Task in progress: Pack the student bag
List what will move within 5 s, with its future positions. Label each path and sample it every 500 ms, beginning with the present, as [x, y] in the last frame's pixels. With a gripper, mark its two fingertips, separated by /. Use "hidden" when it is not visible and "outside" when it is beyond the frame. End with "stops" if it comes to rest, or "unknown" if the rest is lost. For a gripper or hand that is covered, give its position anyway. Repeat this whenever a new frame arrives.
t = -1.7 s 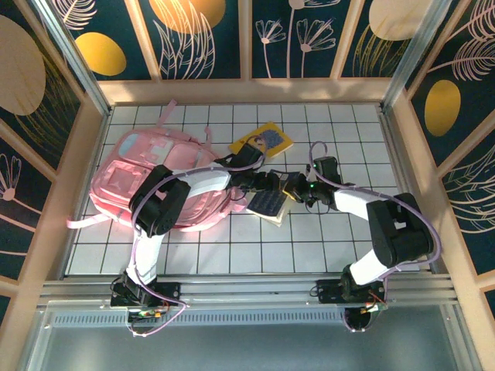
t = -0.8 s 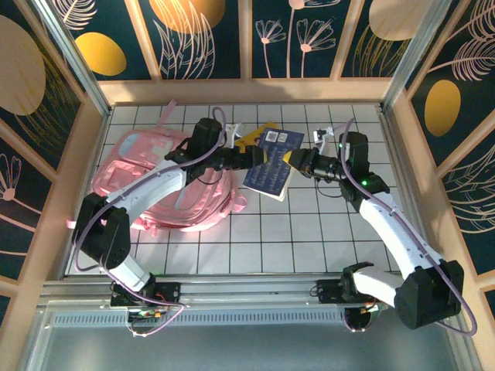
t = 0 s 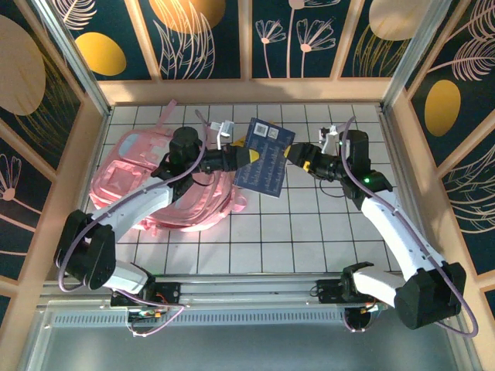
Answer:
dark blue book: [265, 158] [248, 142] [242, 130] [241, 123] [247, 127] [274, 147] [276, 156] [272, 163] [268, 170] [253, 174] [245, 177]
pink backpack: [163, 179] [163, 179] [163, 179] [163, 179] [163, 179] [163, 179] [172, 180] [182, 181] [193, 181] [202, 187] [204, 188]
robot's left gripper: [258, 156]/[258, 156] [240, 142]/[240, 142] [230, 127]/[230, 126] [234, 127]/[233, 126] [230, 135]/[233, 126] [189, 147]/[205, 141] [191, 176]/[207, 172] [201, 174]/[202, 174] [201, 152]/[202, 152] [204, 155]/[213, 155] [223, 163]/[238, 167]
robot's right gripper: [286, 153]/[297, 160] [280, 152]/[288, 158] [257, 147]/[263, 156] [251, 130]/[253, 134] [258, 133]/[259, 134] [289, 149]/[290, 150] [287, 165]/[288, 165] [280, 173]/[281, 174] [281, 173]/[282, 174] [266, 173]/[266, 174] [254, 173]/[254, 174]

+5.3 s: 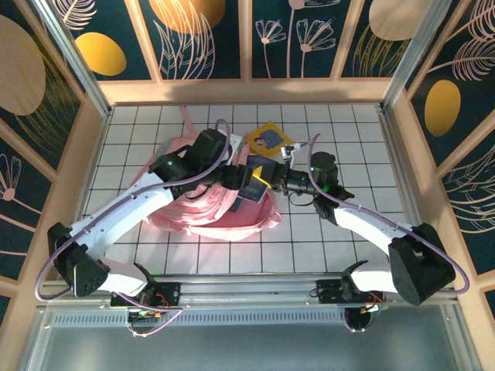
dark blue book: [245, 177] [245, 177] [244, 181] [236, 184] [227, 184] hidden hidden hidden hidden hidden hidden
robot's left gripper: [231, 168]/[248, 174] [238, 169]/[241, 170] [213, 148]/[214, 148] [199, 147]/[199, 148] [202, 146]/[203, 146] [209, 142]/[210, 142] [202, 135]/[203, 135] [193, 136]/[193, 136] [227, 169]/[228, 169] [250, 153]/[268, 159] [235, 124]/[254, 121]
robot's right gripper: [254, 173]/[254, 174] [253, 173]/[253, 174] [253, 178]/[253, 178] [251, 184]/[251, 185] [228, 180]/[229, 181] [188, 174]/[190, 175] [177, 168]/[193, 178] [192, 176]/[209, 182] [257, 158]/[278, 163] [296, 152]/[316, 162] [306, 156]/[325, 169]

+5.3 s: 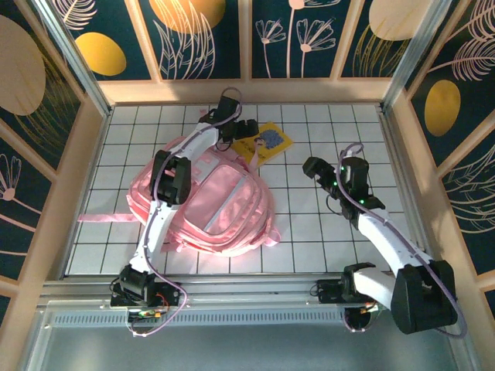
yellow book: [261, 144] [281, 156] [301, 169] [316, 179] [316, 179] [313, 176] [311, 176] [310, 177] [309, 180] [309, 183] [309, 184]
robot's left gripper: [236, 135]/[254, 131] [248, 137]/[266, 133] [295, 159]/[312, 156] [294, 168]/[313, 164] [294, 174]/[312, 172] stops
robot's right gripper: [308, 163]/[325, 176] [307, 164]/[323, 177] [310, 169]/[324, 185] [326, 174]/[340, 193] [324, 173]/[331, 186] [321, 167]/[327, 177] [312, 160]/[319, 171] [310, 160]/[316, 172] [312, 163]/[319, 175] [311, 167]/[318, 179] [310, 169]/[317, 182]

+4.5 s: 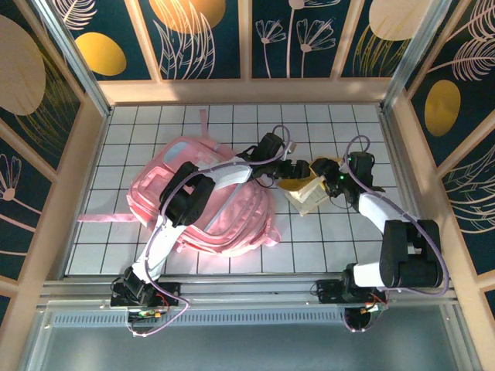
yellow book: [309, 183] [309, 184] [308, 182] [310, 178] [311, 175] [285, 163] [251, 148] [242, 164] [245, 167] [243, 167] [245, 173]
robot's left gripper: [291, 175]/[309, 174] [291, 175]/[309, 173] [289, 173]/[307, 170] [285, 176]/[303, 172] [269, 164]/[289, 160] [239, 116]/[264, 115] [228, 150]/[247, 158] [240, 160]/[242, 162] [243, 168]/[244, 169] [241, 165]/[242, 167] [239, 164]/[241, 170]
robot's right gripper: [311, 167]/[318, 179] [310, 169]/[316, 182] [309, 166]/[314, 178] [313, 182]/[316, 189] [316, 182]/[316, 183] [301, 136]/[302, 136] [267, 155]/[267, 154] [259, 166]/[260, 165] [260, 162]/[269, 154] [253, 174]/[254, 171] [257, 180]/[257, 179]

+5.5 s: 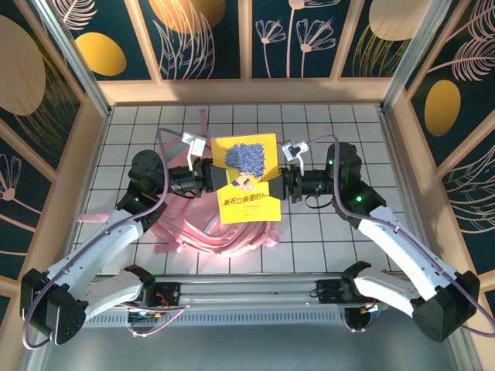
yellow book: [246, 179] [230, 142] [224, 124] [223, 126] [239, 126] [286, 141] [307, 163] [302, 173] [299, 175] [283, 180] [273, 183]
robot's left gripper: [239, 170]/[239, 171] [221, 139]/[221, 140] [211, 124]/[210, 125] [209, 126]/[209, 126] [210, 128]/[210, 129] [220, 157]/[233, 156] [229, 196]/[240, 197] [235, 199]/[241, 200] [236, 187]/[236, 187] [220, 167]/[220, 167] [213, 164]/[229, 166]
robot's right gripper: [259, 185]/[260, 183] [267, 166]/[270, 161] [254, 154]/[254, 150] [247, 138]/[247, 137] [246, 139]/[247, 139] [308, 144]/[310, 146] [316, 169]/[318, 171] [313, 174]/[315, 175] [309, 175]/[311, 177] [296, 182]/[298, 183] [289, 176]/[289, 178]

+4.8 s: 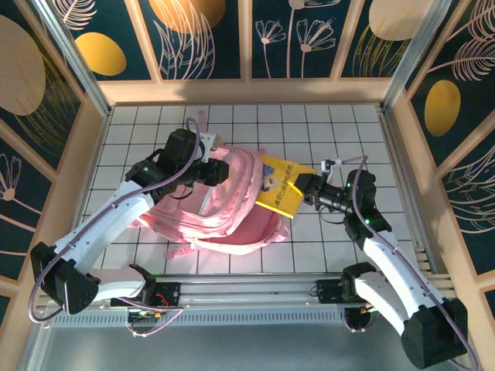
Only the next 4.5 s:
yellow book: [274, 183] [272, 183] [270, 183] [268, 182] [264, 192] [244, 199] [224, 192] hidden hidden hidden
robot's left gripper: [220, 168]/[228, 169] [225, 160]/[242, 165] [245, 173]/[263, 182] [247, 178]/[248, 179] [215, 154]/[215, 154] [210, 153]/[210, 153] [211, 149]/[211, 150] [220, 144]/[220, 144] [217, 142]/[218, 143] [240, 162]/[240, 162]
robot's right gripper: [289, 180]/[289, 182] [284, 177]/[284, 180] [283, 178]/[283, 180] [283, 179]/[283, 181] [279, 189]/[280, 191] [259, 195]/[260, 196] [233, 186]/[235, 187] [191, 179]/[195, 181] [191, 177]/[206, 180] [260, 181]/[272, 184]

